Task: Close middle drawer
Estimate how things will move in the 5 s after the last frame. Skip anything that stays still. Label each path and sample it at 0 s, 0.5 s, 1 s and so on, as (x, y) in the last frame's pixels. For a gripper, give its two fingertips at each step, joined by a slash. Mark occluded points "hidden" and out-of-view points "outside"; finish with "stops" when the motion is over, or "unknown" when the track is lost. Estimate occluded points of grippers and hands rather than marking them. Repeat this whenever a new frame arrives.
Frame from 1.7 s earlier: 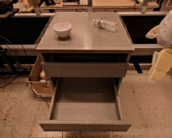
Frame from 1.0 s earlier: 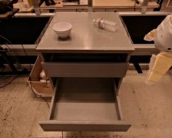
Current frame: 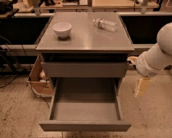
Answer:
gray middle drawer: (85, 104) (85, 104) (85, 104) (85, 104) (85, 104) (85, 104) (85, 104) (85, 104) (85, 103) (85, 102) (85, 98)
robot gripper: (128, 59)/(137, 96) (129, 65)/(138, 101) (129, 71)/(140, 105) (130, 77)/(140, 110) (129, 82)/(139, 113) (125, 89)/(134, 120) (121, 97)/(130, 126) (114, 100)/(124, 128) (110, 101)/(119, 128) (106, 104)/(115, 125) (106, 105)/(110, 117)

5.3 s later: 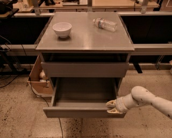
gray middle drawer: (85, 95) (85, 93) (85, 93) (85, 91) (85, 90) (85, 88) (85, 87) (85, 87) (85, 87) (85, 86) (85, 83)
robot gripper: (106, 105)/(107, 111) (101, 94)/(105, 112) (98, 91)/(103, 112) (98, 97)/(100, 106) (101, 99)/(101, 104) (104, 100)/(104, 103) (107, 100)/(107, 102) (106, 100)/(106, 102) (103, 102)/(103, 103) (100, 101)/(100, 103) (97, 98)/(97, 99)

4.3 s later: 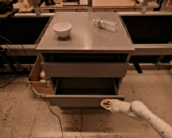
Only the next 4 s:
gray middle drawer: (85, 87) (85, 84) (85, 82) (86, 80) stops
robot gripper: (101, 103)/(101, 104) (98, 99)/(98, 100) (95, 95)/(95, 96) (92, 92)/(92, 93) (92, 90)/(92, 92) (94, 92)/(94, 94) (101, 94)/(100, 95) (109, 94)/(108, 96) (118, 93)/(118, 94)

